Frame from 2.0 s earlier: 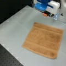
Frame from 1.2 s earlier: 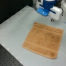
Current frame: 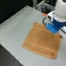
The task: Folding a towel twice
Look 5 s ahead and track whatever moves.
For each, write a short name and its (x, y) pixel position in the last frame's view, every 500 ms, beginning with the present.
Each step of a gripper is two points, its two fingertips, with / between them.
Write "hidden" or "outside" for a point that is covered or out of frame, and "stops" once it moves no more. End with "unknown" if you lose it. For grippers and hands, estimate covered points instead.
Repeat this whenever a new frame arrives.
gripper: (52, 30)/(60, 37) (54, 36)/(61, 44) (53, 40)/(61, 48) (54, 44)/(60, 53) (53, 48)/(60, 57) (52, 51)/(58, 60) (53, 51)/(58, 60) (52, 51)/(57, 60) (52, 52)/(57, 62) (52, 53)/(58, 62) (51, 53)/(56, 62)

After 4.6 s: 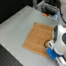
brown towel: (44, 40) (44, 40) (44, 40) (44, 40) (44, 40) (44, 40) (44, 39) (44, 38) (44, 38) (44, 36) (44, 35)
gripper: (52, 53)/(57, 62) (51, 53)/(56, 62) (51, 54)/(57, 63) (52, 55)/(56, 62) (54, 58)/(54, 60) (54, 57)/(54, 57) (54, 52)/(54, 52) (51, 48)/(51, 49) (52, 46)/(53, 46) (55, 42)/(55, 42) (56, 35)/(56, 35)

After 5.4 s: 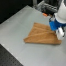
brown towel: (44, 34) (45, 33) (46, 31) (47, 31) (47, 31) (47, 32) (47, 33) stops
gripper: (56, 33)/(56, 34) (58, 28)/(58, 28) (59, 24)/(59, 24) (61, 24)/(61, 24) (62, 25)/(62, 25) (61, 24)/(62, 28) (60, 22)/(63, 28) (60, 23)/(65, 28) (61, 25)/outside (62, 28)/outside (60, 31)/outside

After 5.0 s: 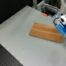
gripper: (60, 31)/outside (59, 33)/(65, 40) (59, 35)/(65, 42) (59, 36)/(65, 44) (58, 36)/(64, 44) (58, 37)/(64, 44) (58, 38)/(64, 45) (57, 37)/(63, 44) (57, 38)/(63, 44) (60, 40)/(61, 41) (60, 38)/(60, 39)

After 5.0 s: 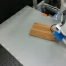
brown towel: (47, 32) (46, 32) (45, 32) (43, 31) (42, 31) (41, 30) (39, 30) (39, 30) (38, 29) (38, 29) (37, 30)
gripper: (60, 38)/(60, 39) (58, 36)/(58, 36) (53, 34)/(53, 34) (46, 32)/(47, 32) (41, 29)/(42, 30) (38, 28)/(39, 28) (35, 28)/(35, 28) (33, 29)/(34, 29) (32, 29)/(32, 29) (31, 29)/(32, 29) (31, 29)/(31, 30)

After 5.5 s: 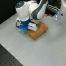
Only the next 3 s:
gripper: (29, 31)/(29, 31) (28, 31)/(28, 31) (28, 31)/(28, 32) (27, 31)/(29, 32) (25, 30)/(31, 32) (24, 29)/(30, 31) (23, 26)/(30, 28)

